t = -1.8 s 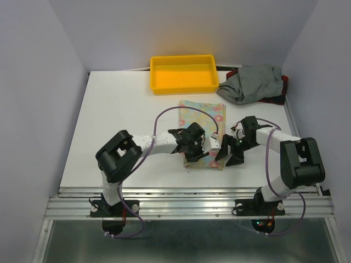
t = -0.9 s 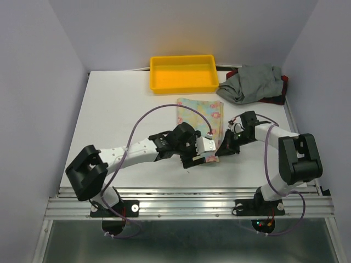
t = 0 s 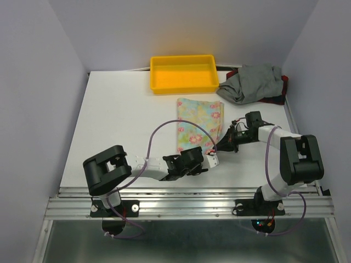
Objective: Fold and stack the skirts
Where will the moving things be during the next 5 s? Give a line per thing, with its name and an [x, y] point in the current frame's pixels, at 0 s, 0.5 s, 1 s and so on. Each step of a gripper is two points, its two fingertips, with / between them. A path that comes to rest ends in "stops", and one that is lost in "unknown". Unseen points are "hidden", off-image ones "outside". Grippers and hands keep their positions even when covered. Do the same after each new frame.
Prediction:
pastel floral skirt: [200, 127] [200, 127] [200, 127] [201, 127] [202, 130] [200, 138] [199, 141] [197, 143] [197, 146] [198, 152] [199, 157]
robot's left gripper: [192, 153]/[195, 164] [192, 156]/[192, 158] [197, 151]/[202, 165] [196, 155]/[198, 159] [194, 159]/[194, 159] [189, 165]/[189, 165] [190, 162]/[190, 162] [192, 158]/[192, 158] [192, 163]/[191, 164] [191, 161]/[191, 161] [195, 151]/[195, 152]
robot's right gripper: [213, 149]/[213, 149] [214, 148]/[214, 148] [214, 148]/[214, 148] [214, 147]/[214, 147] [216, 137]/[222, 145] [201, 116]/[204, 121] [183, 136]/[185, 138] [179, 148]/[181, 150] [189, 107]/[195, 107] [196, 125]/[197, 125] [193, 141]/[193, 141]

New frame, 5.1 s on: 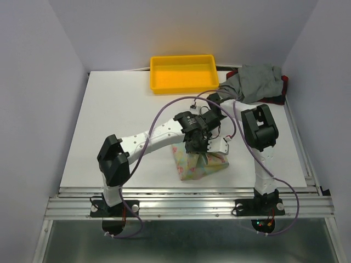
pastel floral skirt: [199, 158] [199, 159] [200, 159] [200, 159] [199, 159] [199, 160] [199, 160] [196, 153] [194, 146] [192, 139] [192, 139]
robot's left gripper: [194, 150]/[194, 150] [193, 126]/[192, 139] [188, 125]/[191, 135] [186, 132]/[193, 141] [186, 140]/[188, 145] [179, 149]/[179, 149] [175, 145]/[176, 146] [187, 128]/[189, 135] [176, 142]/[178, 146] [171, 116]/[177, 128] [181, 97]/[191, 115]
robot's right gripper: [192, 142]/[193, 141] [192, 143]/[193, 143] [192, 135]/[193, 134] [194, 131]/[197, 131] [196, 136]/[198, 136] [200, 139]/[200, 139] [209, 120]/[211, 120] [210, 145]/[212, 145] [208, 148]/[211, 149] [203, 127]/[207, 128] [215, 113]/[229, 109]

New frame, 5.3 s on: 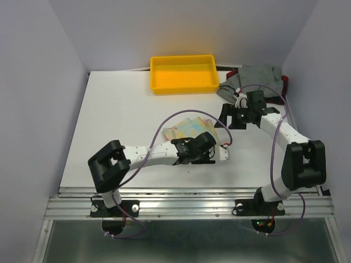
pastel floral skirt: [192, 139] [192, 139] [192, 139] [191, 138] [193, 138] [195, 134] [197, 130] [203, 120] [209, 109] [220, 98] [234, 83]
robot's left gripper: [199, 143]/[200, 155] [205, 146]/[205, 156] [202, 153]/[202, 154] [202, 151]/[202, 151] [204, 150]/[204, 150] [204, 150]/[204, 150] [201, 138]/[202, 145] [174, 102]/[179, 107] [173, 105]/[178, 111] stops
robot's right gripper: [215, 126]/[228, 128] [218, 133]/[228, 139] [217, 135]/[227, 141] [214, 139]/[222, 146] [206, 135]/[211, 144] [201, 137]/[204, 143] [205, 130]/[205, 130] [216, 118]/[216, 118] [222, 102]/[222, 102] [234, 89]/[234, 89] [245, 73]/[245, 73]

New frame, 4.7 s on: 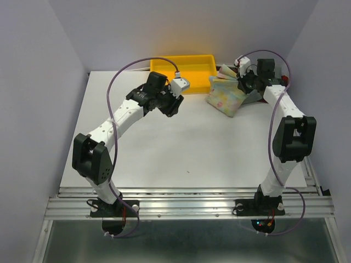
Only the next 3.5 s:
pastel floral skirt: [227, 92] [238, 77] [249, 78] [253, 80] stops
robot's left gripper: [173, 107]/[178, 112] [173, 107]/[178, 113] [172, 110]/[177, 115] [172, 109]/[177, 115] [169, 107]/[174, 113] [170, 108]/[176, 114] [151, 95]/[159, 99] [147, 108]/[155, 113]
robot's right gripper: [238, 86]/[238, 86] [251, 64]/[251, 64] [262, 82]/[262, 82] [262, 84]/[267, 87] [273, 79]/[287, 86] [265, 73]/[276, 74] [228, 99]/[241, 97] [217, 135]/[230, 130]

